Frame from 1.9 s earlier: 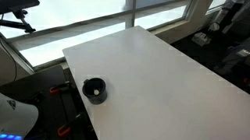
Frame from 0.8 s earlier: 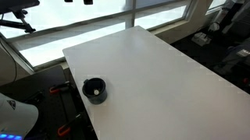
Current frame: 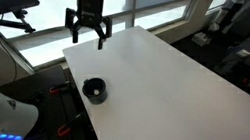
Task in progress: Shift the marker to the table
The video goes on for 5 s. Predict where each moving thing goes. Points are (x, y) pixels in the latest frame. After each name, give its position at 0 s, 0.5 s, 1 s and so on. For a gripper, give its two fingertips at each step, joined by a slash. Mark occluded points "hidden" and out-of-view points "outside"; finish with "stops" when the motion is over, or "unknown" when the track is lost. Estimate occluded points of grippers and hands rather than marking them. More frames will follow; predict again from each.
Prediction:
gripper: (100, 49)/(77, 43) (104, 46)/(80, 42) (124, 54)/(102, 59) (122, 58)/(105, 63) (115, 68)/(96, 72) (109, 76)/(89, 79) (105, 83)/(89, 86) (105, 85)/(90, 87) (107, 84)/(87, 85) (107, 82)/(87, 84) (106, 84)/(88, 86)

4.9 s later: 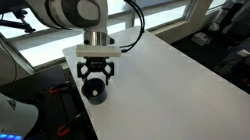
gripper: (106, 84)/(88, 85) (105, 85)/(88, 87) (105, 85)/(91, 87) (105, 85)/(91, 86) (104, 84)/(90, 85) (102, 84)/(89, 85) (99, 85)/(87, 86) (97, 89)/(86, 89) (94, 93)/(86, 93) (92, 94)/(88, 94) (97, 91)/(93, 91)

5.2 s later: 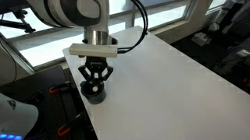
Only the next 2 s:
marker with white cap: (96, 87) (105, 82) (121, 91) (127, 99) (127, 101)
gripper: (99, 88)/(95, 88) (107, 84)/(102, 83) (123, 91)/(118, 91) (128, 99)/(125, 98) (130, 100)/(123, 98)

